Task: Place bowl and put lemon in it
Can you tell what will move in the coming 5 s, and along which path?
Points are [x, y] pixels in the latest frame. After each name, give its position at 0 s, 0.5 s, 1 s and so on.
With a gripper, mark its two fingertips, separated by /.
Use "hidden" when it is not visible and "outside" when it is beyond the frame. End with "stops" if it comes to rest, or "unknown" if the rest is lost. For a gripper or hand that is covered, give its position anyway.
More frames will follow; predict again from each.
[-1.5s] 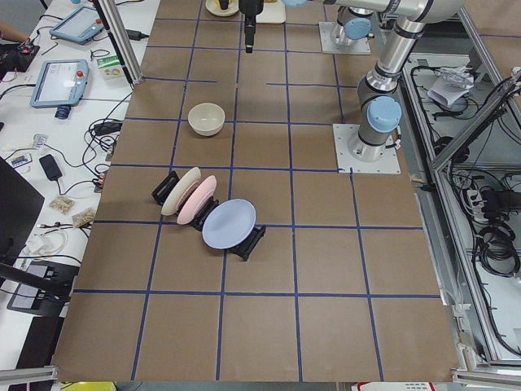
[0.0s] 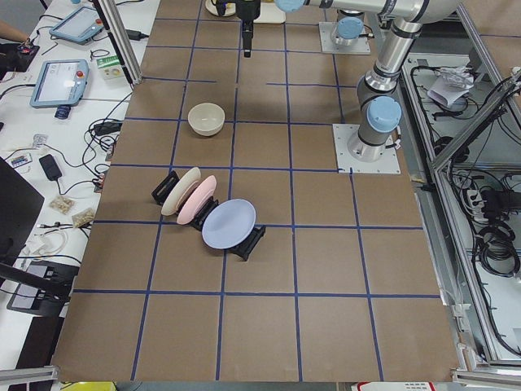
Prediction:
cream bowl: [206, 119] [206, 119] [206, 119] [206, 119] [206, 119] [206, 119] [210, 109] [219, 90] [227, 72] [233, 72] [234, 74]
left black gripper: [247, 57]/[247, 52] [225, 85]/[225, 79] [211, 109]/[211, 103] [200, 132]/[201, 124] [201, 133]/[202, 127] [202, 134]/[202, 130] [208, 124]/[208, 121] [217, 105]/[217, 101] [227, 86]/[227, 83] [233, 86]/[233, 83] [233, 90]/[233, 84]
right black gripper: outside outside outside outside outside [223, 5]/[223, 0] outside outside outside outside [228, 19]/[228, 13]

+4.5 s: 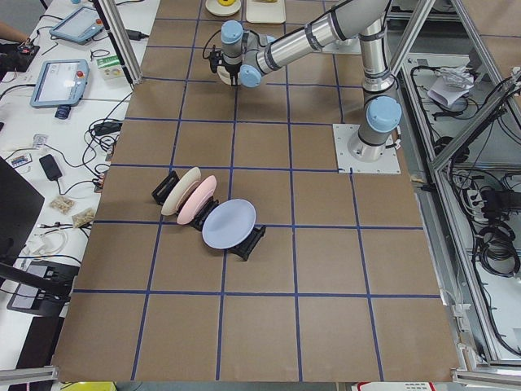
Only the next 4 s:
yellow lemon: [225, 1] [228, 12] [231, 28] [234, 48] [235, 61] [236, 70] [237, 75] stops
left black gripper: [234, 86]/[234, 83] [233, 90]/[233, 84] [230, 90]/[230, 84] [225, 88]/[225, 82] [229, 82]/[229, 76] [237, 73]/[237, 67] [240, 69]/[240, 64] stops
right black gripper: outside [228, 19]/[228, 13] [230, 31]/[230, 25] [233, 51]/[233, 45] [234, 64]/[234, 57] [236, 74]/[236, 67] outside outside outside

